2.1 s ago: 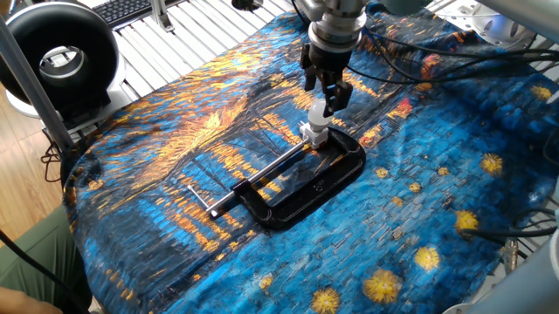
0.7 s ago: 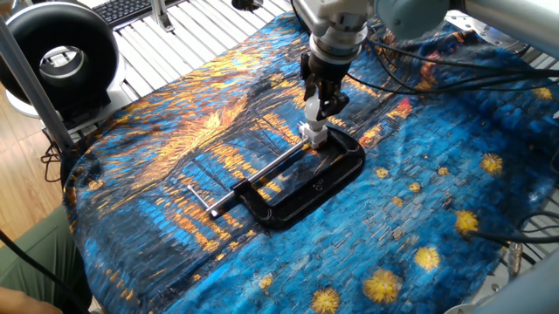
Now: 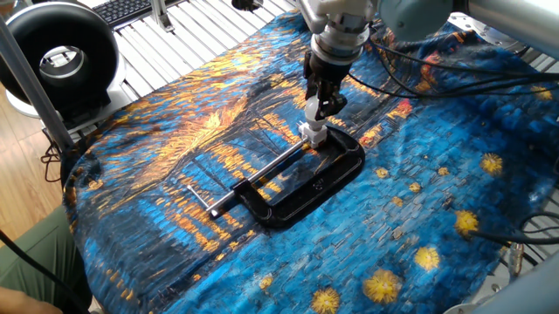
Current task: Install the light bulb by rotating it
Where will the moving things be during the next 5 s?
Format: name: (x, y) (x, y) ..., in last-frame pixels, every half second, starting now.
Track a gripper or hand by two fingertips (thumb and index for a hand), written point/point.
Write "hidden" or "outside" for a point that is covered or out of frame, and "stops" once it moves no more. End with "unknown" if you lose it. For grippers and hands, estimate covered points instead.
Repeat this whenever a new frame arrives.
white light bulb: (316, 113) (319, 114) (320, 115) (324, 112) (325, 112) (326, 112) (331, 114) (329, 116) stops
black C-clamp: (286, 180) (287, 181) (283, 177) (282, 168) (281, 167) (283, 167) (288, 171) (286, 174) stops
white bulb socket: (314, 133) (317, 136) (318, 137) (322, 135) (322, 134) (324, 135) (328, 137) (326, 140) stops
human hand on the left: outside outside outside (160, 186)/(169, 171) (186, 174)/(201, 157) (186, 175)/(202, 158) (187, 178)/(205, 163) (183, 183)/(202, 169) (182, 185)/(201, 172) stops
gripper: (315, 112)/(314, 111) (317, 113)/(317, 113) (317, 113)/(317, 113) (321, 108)/(321, 107) (322, 108)/(322, 108) (322, 109)/(323, 108) (325, 115)/(335, 105) (322, 119)/(333, 103) (325, 120)/(335, 101) (334, 119)/(339, 99) (336, 117)/(332, 93)

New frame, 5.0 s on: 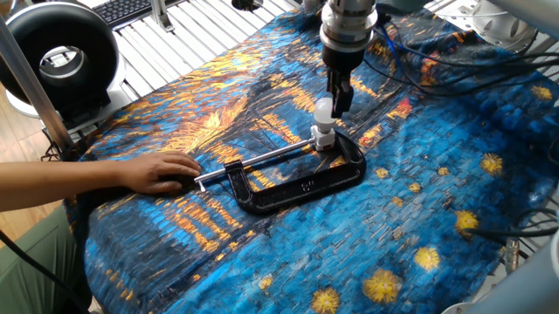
gripper: (336, 117)/(332, 93) (332, 119)/(324, 96) (330, 121)/(320, 99) (327, 120)/(318, 101) (327, 120)/(321, 107) (327, 119)/(322, 106) (327, 119)/(324, 108) (325, 119)/(324, 110) (324, 117)/(325, 111) (320, 108)/(321, 106) (319, 108)/(322, 105)

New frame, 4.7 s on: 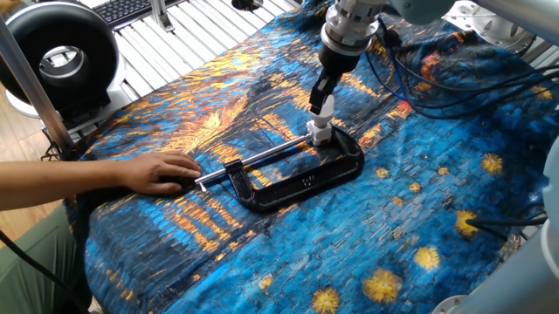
gripper: (319, 108)/(321, 105) (319, 109)/(323, 104) (319, 113)/(327, 103) (324, 115)/(335, 102) (324, 119)/(336, 102) (326, 121)/(336, 104) (326, 121)/(335, 105) (330, 121)/(337, 98) (337, 120)/(335, 94) (341, 121)/(331, 93) (337, 124)/(319, 96)

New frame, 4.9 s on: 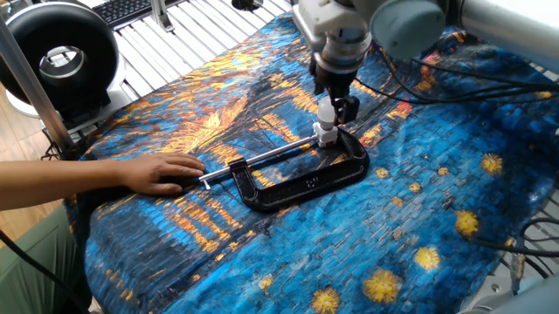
human hand on the right: outside outside outside outside outside outside outside outside (42, 311)/(61, 302) (159, 151)/(206, 136) (168, 238)/(187, 226)
gripper: (338, 123)/(321, 95) (330, 121)/(307, 95) (329, 123)/(304, 97) (335, 120)/(311, 96) (338, 119)/(316, 96) (339, 121)/(317, 98) (340, 125)/(319, 104) (341, 127)/(320, 107) (338, 124)/(322, 108) stops

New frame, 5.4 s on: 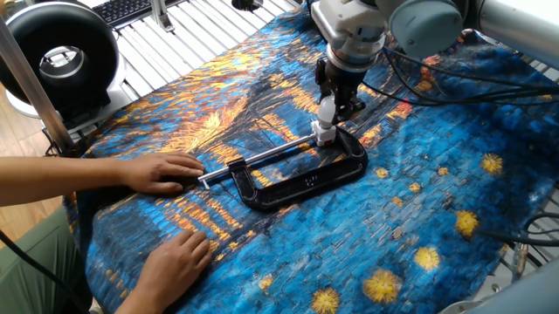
white light bulb: (327, 111) (328, 111) (327, 109) (327, 106) (322, 104) (323, 104) (326, 107) (339, 118) (339, 118) (339, 118) (329, 115)
black C-clamp: (287, 171) (286, 169) (286, 168) (286, 167) (285, 164) (285, 165) (288, 168) (295, 179) (294, 181) stops
white bulb socket: (324, 133) (324, 133) (323, 131) (322, 129) (317, 125) (318, 125) (321, 128) (333, 143) (332, 144) (332, 144) (326, 143)
human hand on the left: (182, 187)/(203, 173) (183, 186)/(203, 170) (183, 186)/(203, 170) (183, 187)/(203, 171) (182, 188)/(201, 172) (182, 188)/(201, 172) (182, 188)/(202, 173) (182, 190)/(203, 175) (183, 190)/(204, 176) (192, 187)/(208, 177) (198, 188)/(204, 184)
gripper: (334, 117)/(328, 108) (332, 117)/(329, 111) (330, 117)/(328, 111) (330, 112)/(329, 107) (323, 110)/(324, 102) (327, 116)/(327, 106) (333, 124)/(332, 111) (347, 120)/(340, 96) (339, 112)/(332, 87) (342, 101)/(341, 82) (313, 105)/(316, 95)

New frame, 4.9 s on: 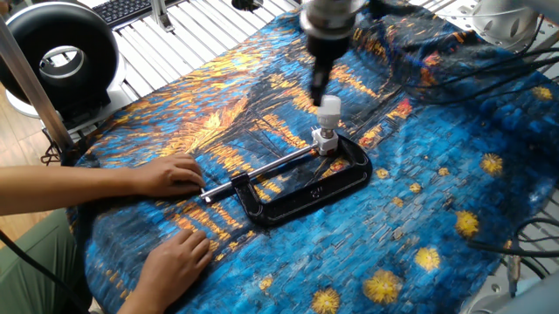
gripper: (319, 105)/(323, 93) (292, 103)/(293, 100) (293, 108)/(301, 94) (311, 111)/(317, 96) (328, 113)/(333, 98) (332, 110)/(339, 95) (335, 103)/(344, 84) (341, 100)/(347, 82) (334, 106)/(338, 91) (329, 110)/(333, 96) (329, 113)/(331, 99)

